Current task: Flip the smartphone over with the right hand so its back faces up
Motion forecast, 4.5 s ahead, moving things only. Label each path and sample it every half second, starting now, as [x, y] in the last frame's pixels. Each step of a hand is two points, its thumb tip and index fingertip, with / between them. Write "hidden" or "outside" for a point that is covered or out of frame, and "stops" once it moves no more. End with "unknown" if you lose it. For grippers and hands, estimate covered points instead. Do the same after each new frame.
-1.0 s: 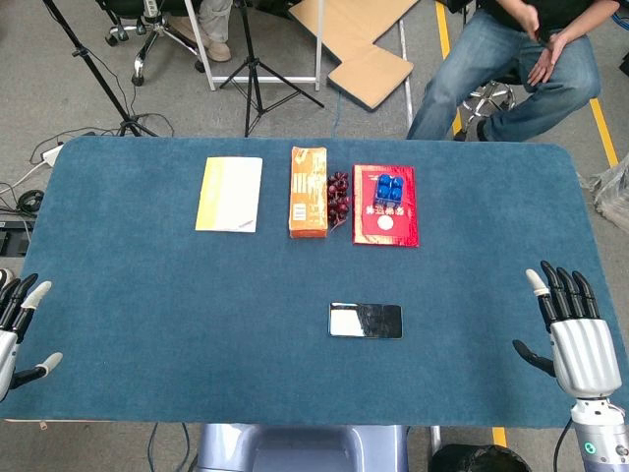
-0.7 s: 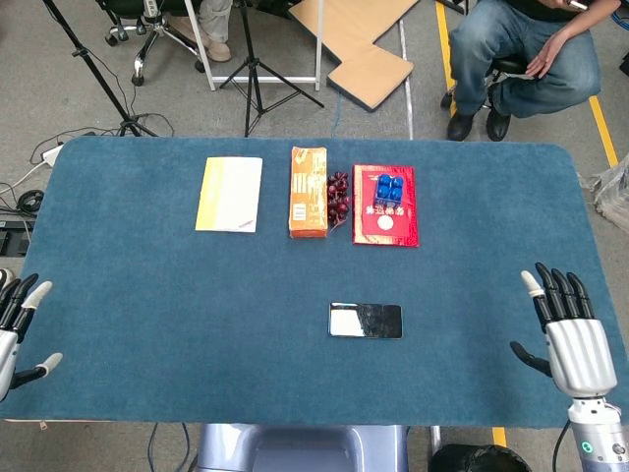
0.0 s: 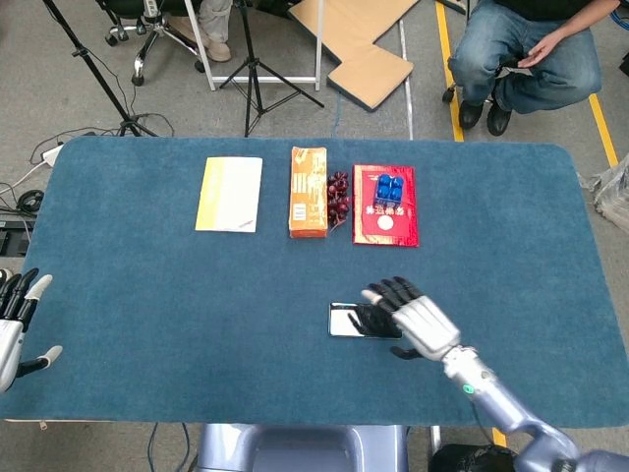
smartphone with light blue back: [366, 321] [366, 321] [366, 321] [367, 318] [365, 313] [361, 333] [365, 328] [365, 311] stops
right robot hand: [391, 349]/[363, 292] [364, 347]/[331, 301] [368, 343]/[335, 302] [376, 339]/[345, 300] [377, 333]/[348, 296] [374, 356]/[346, 319] [384, 343]/[357, 318] [397, 305]/[377, 281] [401, 276]/[385, 243] [433, 303]/[427, 234]

